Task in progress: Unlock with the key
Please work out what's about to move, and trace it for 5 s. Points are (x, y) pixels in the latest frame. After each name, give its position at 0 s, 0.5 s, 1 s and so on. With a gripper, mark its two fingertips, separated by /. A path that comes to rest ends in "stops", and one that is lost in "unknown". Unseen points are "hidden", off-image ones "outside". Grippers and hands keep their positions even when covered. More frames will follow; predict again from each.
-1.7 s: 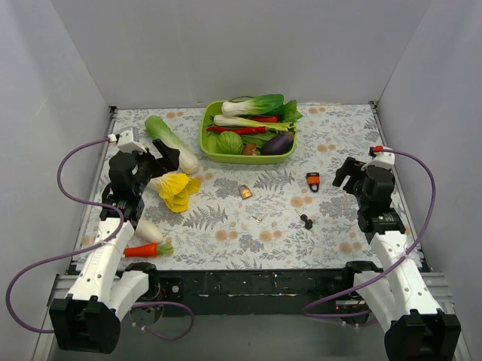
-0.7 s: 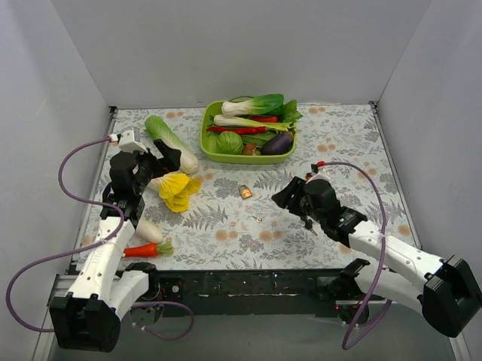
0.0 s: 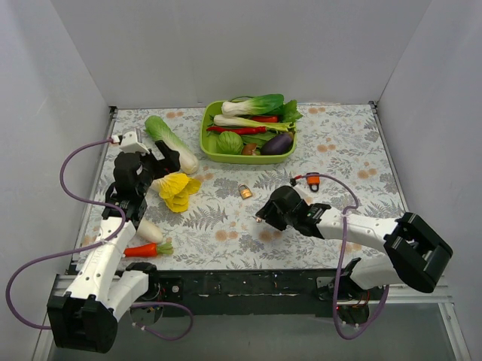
small silver key: (258, 219) (258, 219) (258, 219) (257, 219) (256, 218) hidden hidden (253, 188) (246, 187) (241, 187) (239, 188)
robot's left gripper: (155, 158)/(178, 152) (162, 160)/(186, 156) (165, 161)/(190, 158) (164, 160)/(191, 157) (165, 160)/(191, 158) (165, 160)/(191, 158) (180, 161)/(204, 163) (222, 177)/(234, 187) (230, 184)/(238, 194) (232, 188)/(238, 194) (234, 190)/(238, 193)
robot's right gripper: (258, 213)/(267, 219) (257, 214)/(266, 221) (257, 216)/(265, 222) (255, 214)/(263, 219) (257, 216)/(260, 218) (261, 216)/(261, 216) (259, 198)/(259, 198) (258, 184)/(258, 184) (251, 184)/(251, 184) (246, 184)/(246, 184) (243, 185)/(243, 185)

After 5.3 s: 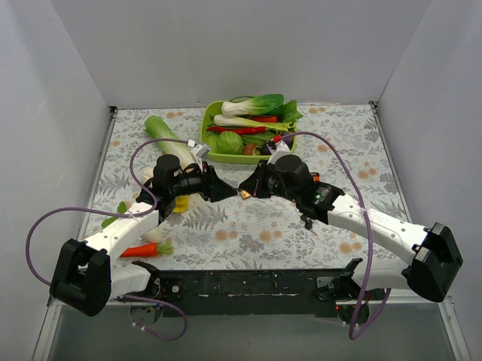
small silver key: (238, 189) (238, 189) (237, 190) (242, 197) (249, 207) hidden hidden hidden hidden hidden hidden
robot's left gripper: (234, 190)/(238, 193) (235, 189)/(237, 191) (236, 191)/(236, 191) (236, 193)/(236, 193) (251, 210)/(251, 210) (256, 217)/(256, 217) (260, 219)/(260, 219) (260, 217)/(260, 217) (262, 217)/(262, 217) (260, 221)/(260, 221) (260, 222)/(260, 222)
robot's right gripper: (242, 185)/(242, 185) (241, 186)/(241, 186) (241, 188)/(241, 188) (248, 184)/(259, 185) (250, 203)/(259, 208) (257, 211)/(264, 220) (258, 211)/(262, 219) (259, 212)/(263, 221) (258, 211)/(262, 219) (260, 216)/(262, 219) (261, 216)/(261, 219)

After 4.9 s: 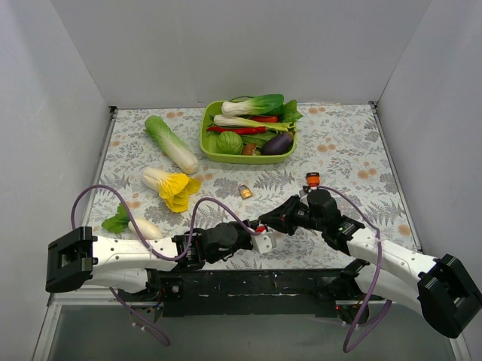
small silver key: hidden hidden hidden hidden (262, 227) hidden hidden (266, 218) (272, 200) (275, 190) (274, 187)
robot's left gripper: (260, 222)/(260, 222) (261, 226)/(261, 226) (261, 229)/(261, 229) (260, 229)/(260, 229) (259, 228)/(259, 228) (260, 227)/(260, 227) (260, 227)/(260, 227) (255, 214)/(265, 239) (254, 194)/(276, 206) (261, 191)/(269, 190) (271, 193)/(274, 193)
robot's right gripper: (261, 217)/(262, 220) (261, 219)/(262, 222) (262, 221)/(263, 224) (263, 221)/(265, 227) (264, 220)/(266, 226) (263, 224)/(264, 227) (262, 224)/(262, 225) (265, 222)/(265, 222) (274, 200)/(274, 200) (277, 190)/(277, 190) (278, 187)/(278, 187)

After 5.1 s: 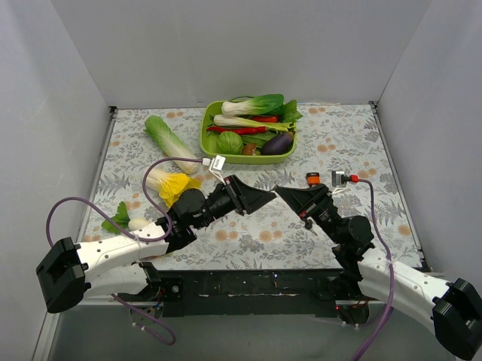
small silver key: (274, 187) (275, 187) (274, 187) (271, 189) (267, 194) (262, 225) (256, 240) (254, 241) (253, 241) (253, 241) (258, 230)
robot's left gripper: (272, 194)/(275, 194) (273, 194)/(275, 194) (272, 191)/(273, 191) (271, 190)/(271, 190) (261, 192)/(261, 192) (263, 225)/(263, 225) (254, 238)/(254, 238) (253, 239)/(253, 239) (253, 238)/(253, 238) (254, 231)/(256, 239) (242, 193)/(261, 200)
robot's right gripper: (278, 187)/(278, 187) (277, 187)/(277, 187) (276, 188)/(276, 188) (275, 189)/(275, 189) (279, 193)/(277, 192) (270, 196)/(276, 190) (262, 227)/(263, 221) (256, 240)/(257, 236) (254, 241)/(254, 238) (253, 240)/(253, 240) (262, 229)/(262, 229)

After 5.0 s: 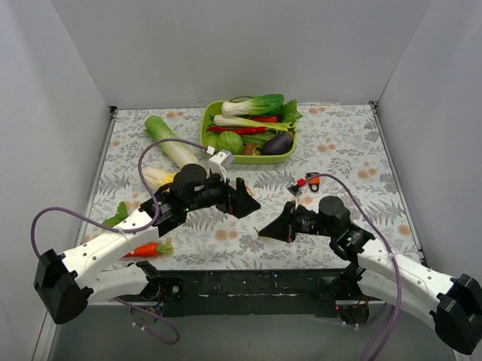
small silver key: (257, 232) (267, 216) (270, 216) (270, 217) (270, 217) (270, 216) (273, 215) (265, 223) (264, 220) (264, 212) (263, 209)
brass padlock: (245, 192) hidden hidden (248, 190) (249, 191) (249, 191) (251, 196) (255, 204) (258, 204) stops
robot's left gripper: (243, 195)/(261, 204) (240, 202)/(255, 199) (244, 193)/(255, 190) (246, 189)/(259, 186) (245, 190)/(256, 189) (246, 190)/(256, 191) (248, 195)/(256, 195) (255, 206)/(261, 202) (258, 204)/(263, 199) stops
robot's right gripper: (260, 231)/(260, 231) (271, 216)/(271, 216) (273, 217)/(273, 217) (273, 218)/(273, 218) (273, 218)/(273, 218) (274, 217)/(274, 217) (275, 217)/(275, 217) (269, 223)/(269, 223) (266, 222)/(266, 222) (264, 213)/(264, 213) (265, 210)/(265, 210)

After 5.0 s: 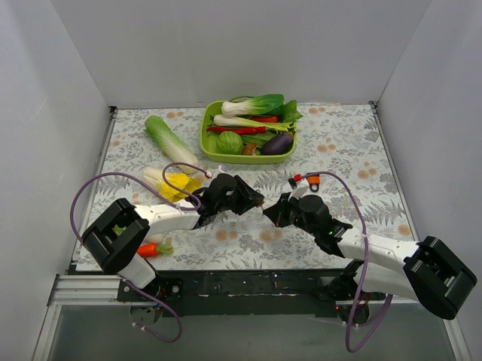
small silver key: (263, 209) (262, 208) (261, 207) (260, 205) (260, 204) hidden hidden hidden hidden (262, 190) (262, 191)
brass padlock: (259, 202) (258, 201) (256, 200) (256, 199) (257, 200) (258, 198) (258, 193) (259, 188) (259, 182) stops
robot's left gripper: (259, 203)/(264, 198) (258, 203)/(263, 198) (256, 201)/(261, 196) (255, 201)/(261, 196) (256, 201)/(261, 196) (258, 200)/(263, 195) (257, 199)/(262, 194) (259, 191)/(264, 187) (261, 186)/(265, 184) (263, 183)/(267, 182) (264, 182)/(268, 182)
robot's right gripper: (265, 210)/(265, 210) (264, 209)/(264, 209) (263, 207)/(263, 207) (263, 205)/(263, 205) (262, 204)/(262, 204) (263, 201)/(263, 201) (262, 200)/(262, 200) (263, 193)/(263, 193) (263, 189)/(263, 189) stops

